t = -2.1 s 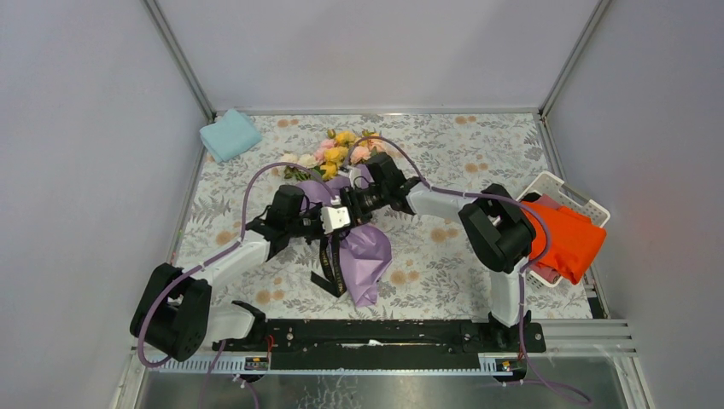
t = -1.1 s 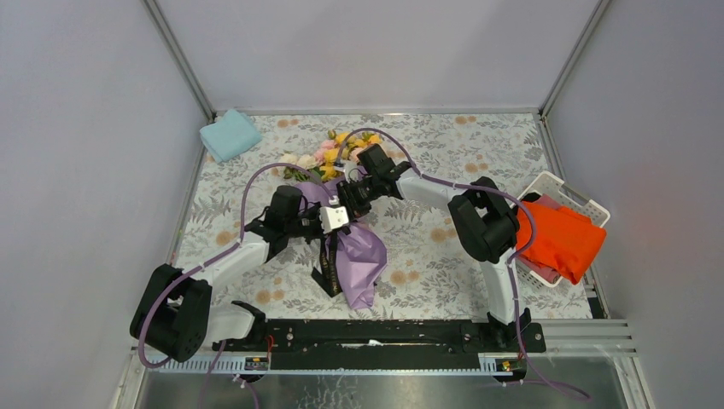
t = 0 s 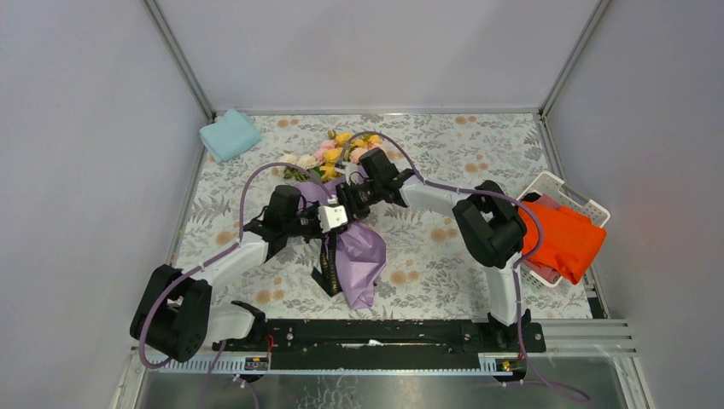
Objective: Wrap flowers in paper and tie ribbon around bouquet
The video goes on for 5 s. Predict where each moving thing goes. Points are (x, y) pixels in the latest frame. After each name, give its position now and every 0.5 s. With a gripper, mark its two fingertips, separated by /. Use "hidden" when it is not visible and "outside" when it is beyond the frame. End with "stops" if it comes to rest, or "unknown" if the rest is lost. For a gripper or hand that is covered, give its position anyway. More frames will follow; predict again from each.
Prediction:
flower bouquet in purple paper: (344, 211) (344, 211) (344, 211) (344, 211) (344, 211) (343, 211) (342, 211) (338, 211) (331, 211) (327, 211) (325, 210)
black ribbon: (329, 260) (329, 259) (329, 256) (328, 255) (328, 255) (328, 253) (329, 248) (322, 233) (322, 221) stops
robot's left gripper: (333, 223)/(333, 223) (333, 224)/(333, 224) (320, 218)/(323, 237) (309, 226)/(312, 238) (315, 225)/(320, 235) (317, 231)/(317, 232) (308, 228)/(308, 228) (310, 225)/(310, 225) (305, 194)/(305, 194) (293, 192)/(293, 192) (293, 193)/(293, 193)
robot's right gripper: (331, 228)/(335, 227) (333, 228)/(333, 228) (333, 226)/(333, 226) (333, 226)/(333, 226) (333, 225)/(333, 225) (333, 226)/(333, 226) (341, 221)/(341, 221) (363, 215)/(363, 215) (367, 220)/(367, 220) (378, 243)/(378, 243) (377, 244)/(380, 244)

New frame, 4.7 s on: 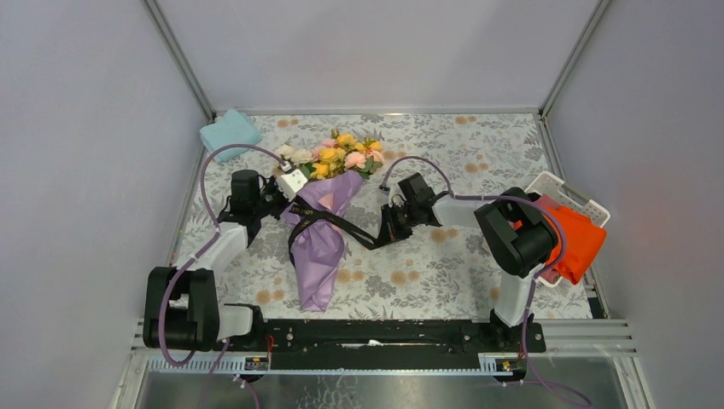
robot's left gripper: (292, 194)/(292, 194) (302, 188)/(302, 188) (310, 193)/(310, 193) (301, 184)/(309, 196) (298, 206)/(301, 220) (305, 206)/(307, 214) (295, 219)/(295, 219) (267, 263)/(267, 263) (269, 258)/(267, 271) (289, 190)/(301, 206) (304, 191)/(319, 201)
robot's right gripper: (378, 245)/(378, 245) (367, 216)/(376, 211) (307, 210)/(313, 195) (307, 201)/(307, 201) (310, 197)/(310, 197) (310, 197)/(310, 197) (310, 198)/(310, 198) (312, 200)/(312, 200) (309, 212)/(319, 195) (356, 216)/(365, 199) (348, 233)/(353, 218)

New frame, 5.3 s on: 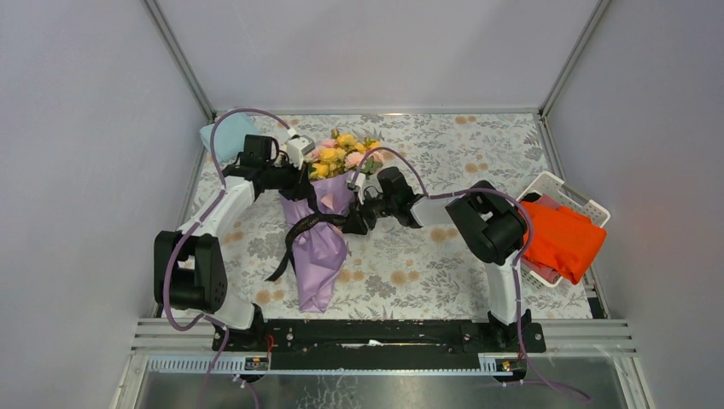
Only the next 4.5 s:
flower bouquet in purple paper: (324, 210) (324, 203) (321, 199) (320, 198) (318, 198) (318, 197) (331, 199) (365, 205) stops
black ribbon: (310, 226) (313, 216) (312, 212) (312, 212) (312, 211) (314, 211) (329, 213) (364, 220) stops
robot's left gripper: (314, 192)/(315, 192) (306, 183)/(306, 183) (303, 178)/(303, 178) (302, 177)/(302, 177) (267, 164)/(277, 167) (269, 212)/(279, 208) (287, 209)/(298, 207) (277, 213)/(293, 208) (232, 216)/(260, 204) unknown
robot's right gripper: (342, 230)/(345, 222) (350, 241)/(350, 241) (350, 249)/(350, 249) (350, 253)/(353, 247) (351, 206)/(367, 197) (332, 187)/(345, 190) (361, 191)/(361, 191) (391, 194)/(399, 195) (462, 181)/(493, 187) unknown

